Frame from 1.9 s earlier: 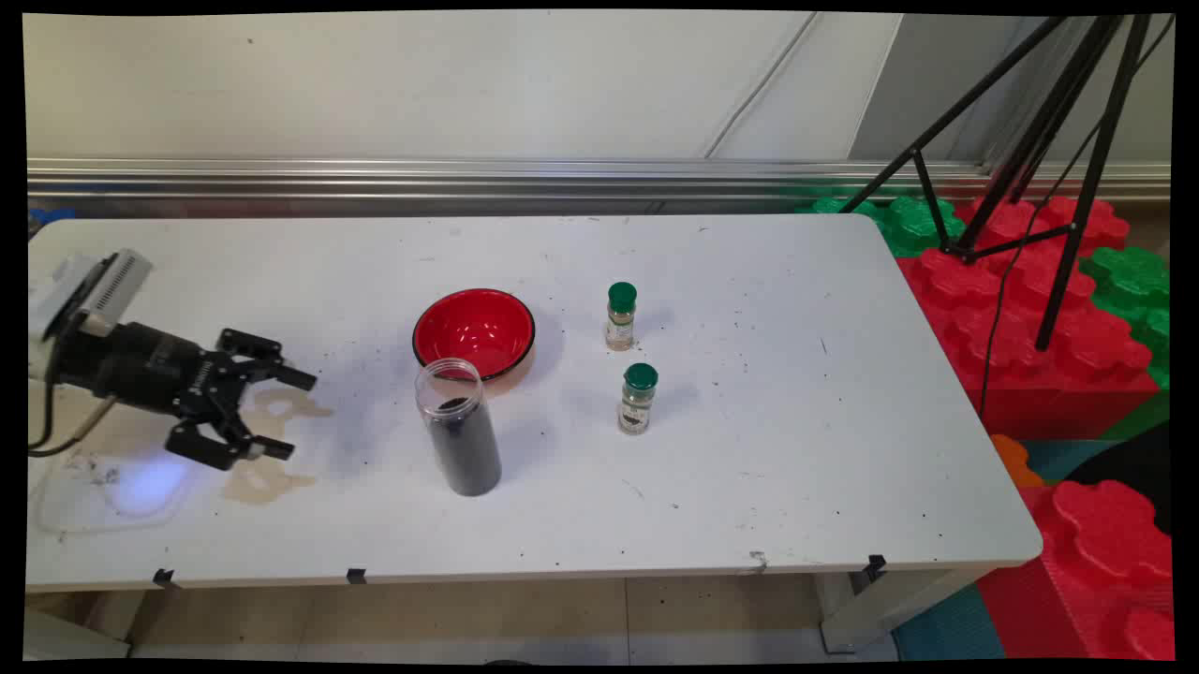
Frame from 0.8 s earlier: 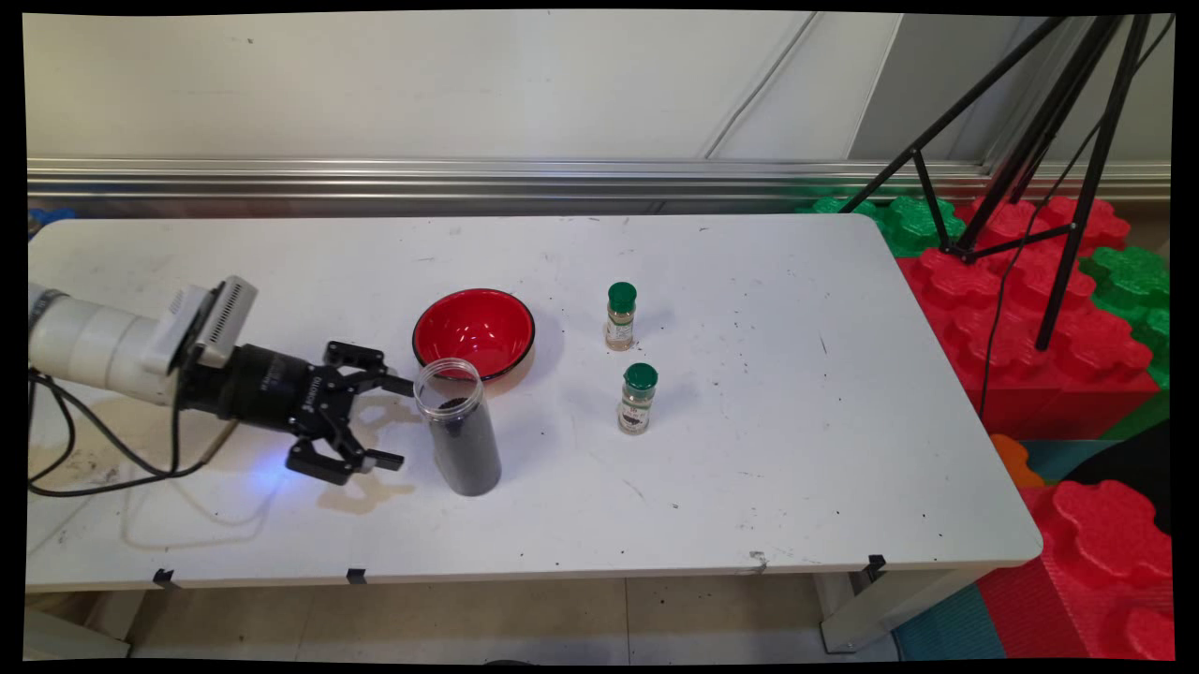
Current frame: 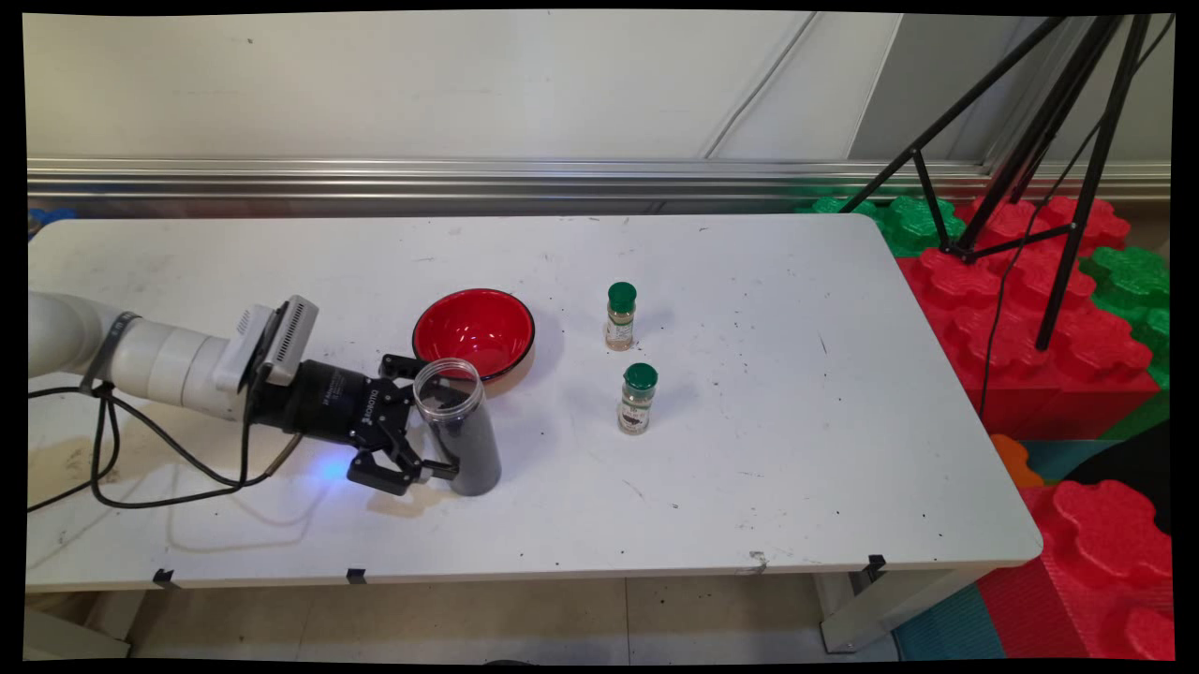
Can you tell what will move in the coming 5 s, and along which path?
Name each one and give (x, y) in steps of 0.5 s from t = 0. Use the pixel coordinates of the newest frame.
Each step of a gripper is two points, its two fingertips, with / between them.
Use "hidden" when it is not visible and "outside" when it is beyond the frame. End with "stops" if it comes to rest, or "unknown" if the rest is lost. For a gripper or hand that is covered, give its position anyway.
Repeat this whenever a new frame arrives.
clear plastic jar with dark granules: (461, 431) (461, 431) (464, 429) (468, 427) (467, 422) (468, 387) (466, 337) (456, 285) (446, 252) (443, 239) (445, 235)
black two-finger gripper: (467, 397)/(455, 472) (478, 401)/(473, 476) (484, 402)/(485, 476) (482, 408)/(492, 463) (482, 402)/(493, 458) (482, 369)/(495, 425) (477, 321)/(495, 376) (468, 270)/(485, 325) (460, 235)/(473, 293) (459, 219)/(468, 277) (463, 212)/(467, 269)

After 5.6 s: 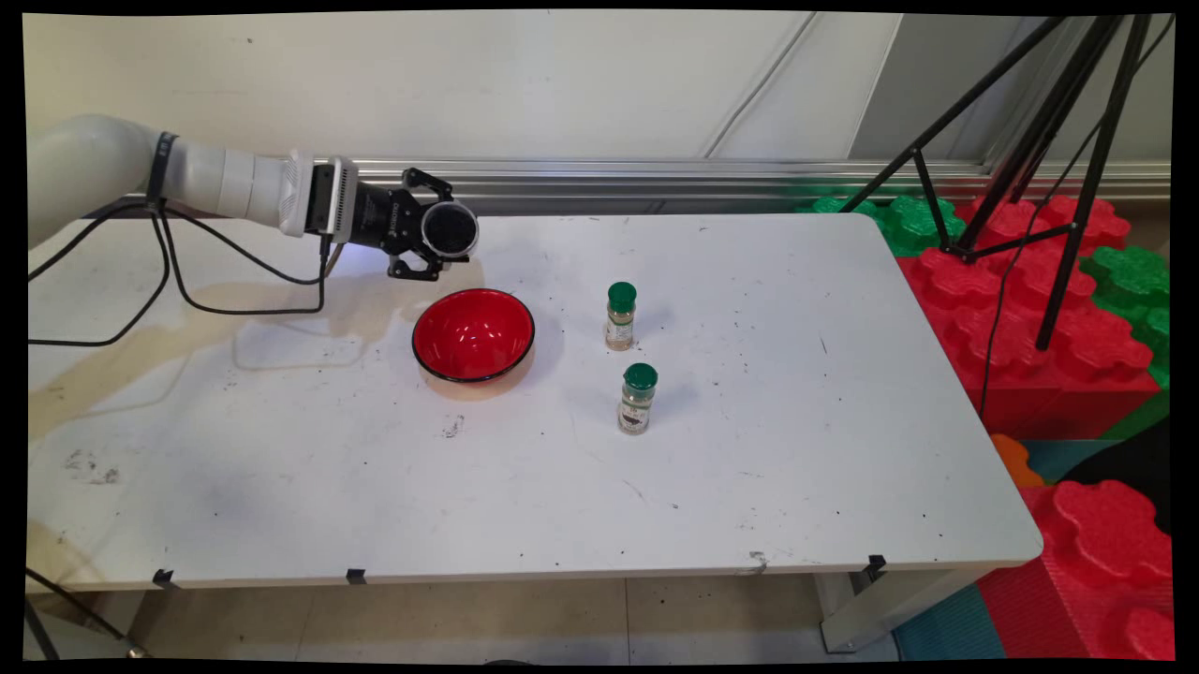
clear plastic jar with dark granules: (448, 230) (453, 230) (457, 235) (460, 239) (463, 241) (467, 244) (469, 242) (474, 234) (477, 228) (481, 225) (485, 222)
black two-finger gripper: (468, 204)/(467, 258) (474, 202)/(471, 257) (480, 207)/(473, 258) (484, 208)/(477, 255) (487, 210)/(485, 243) (490, 213)/(493, 232) (492, 214)/(501, 221) (497, 219)/(507, 211) (497, 219)/(510, 206) (502, 219)/(515, 204) (506, 219)/(519, 201)

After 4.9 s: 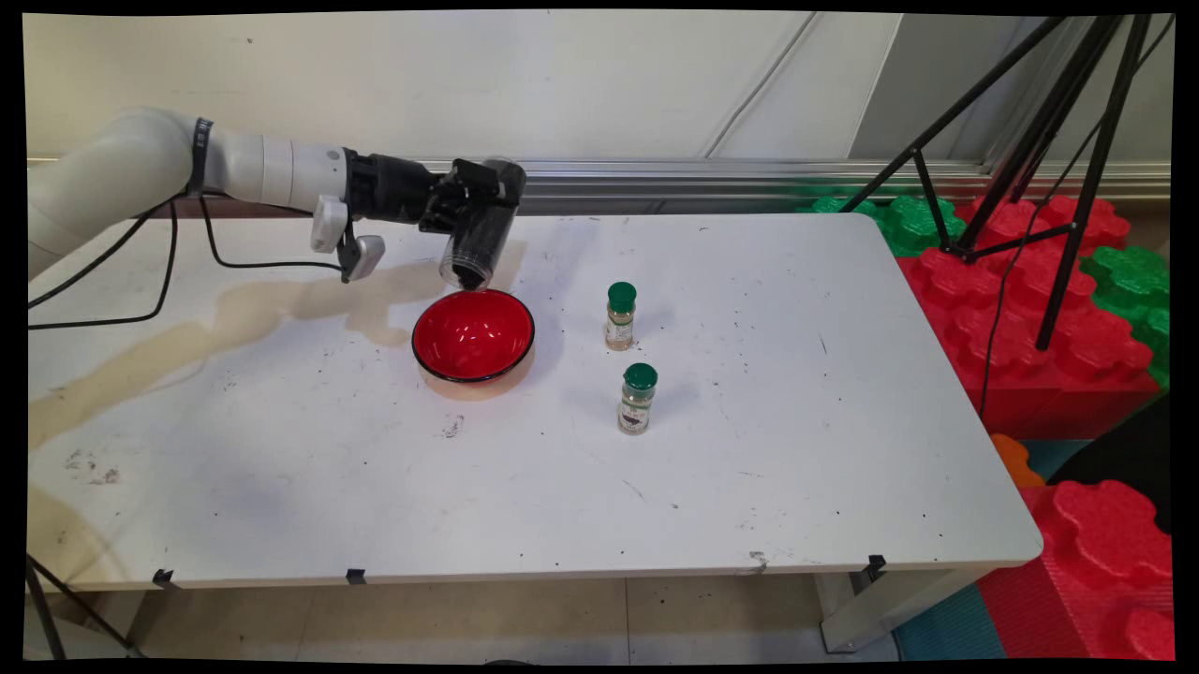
clear plastic jar with dark granules: (485, 223) (487, 219) (486, 219) (485, 219) (484, 219) (483, 222) (481, 223) (480, 223) (479, 221) (474, 215) (467, 207)
black two-finger gripper: (506, 219)/(519, 202) (508, 219)/(523, 195) (507, 220)/(522, 195) (506, 221)/(521, 195) (504, 221)/(519, 196) (504, 222)/(519, 198) (503, 223)/(518, 199) (501, 222)/(516, 200) (499, 215)/(513, 198) (495, 202)/(506, 200) (488, 184)/(493, 208)

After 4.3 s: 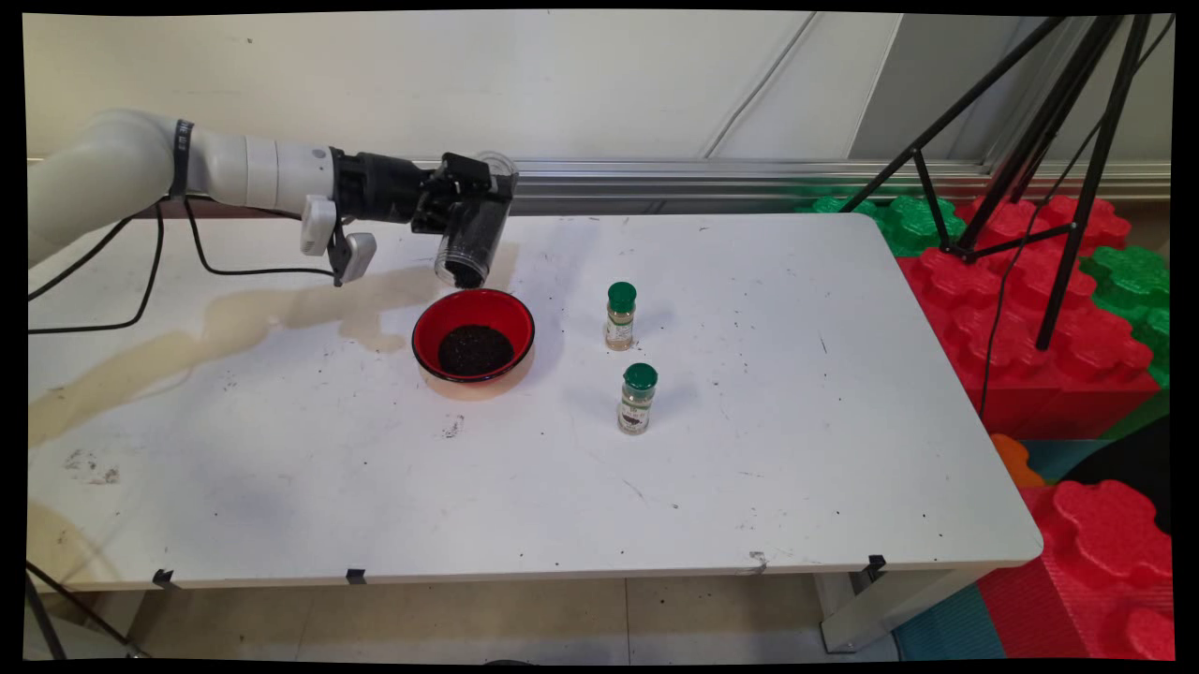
clear plastic jar with dark granules: (478, 219) (471, 211) (464, 202) (458, 183) (457, 156) (458, 151) (458, 167) (454, 190) (445, 224) (411, 271) (394, 315)
black two-finger gripper: (498, 210)/(511, 197) (491, 192)/(499, 204) (484, 175)/(486, 212) (479, 153)/(476, 208) (476, 134)/(477, 191) (473, 132)/(482, 189) (471, 150)/(486, 206) (467, 179)/(484, 234) (457, 214)/(475, 268) (428, 263)/(441, 316) (411, 304)/(422, 360)

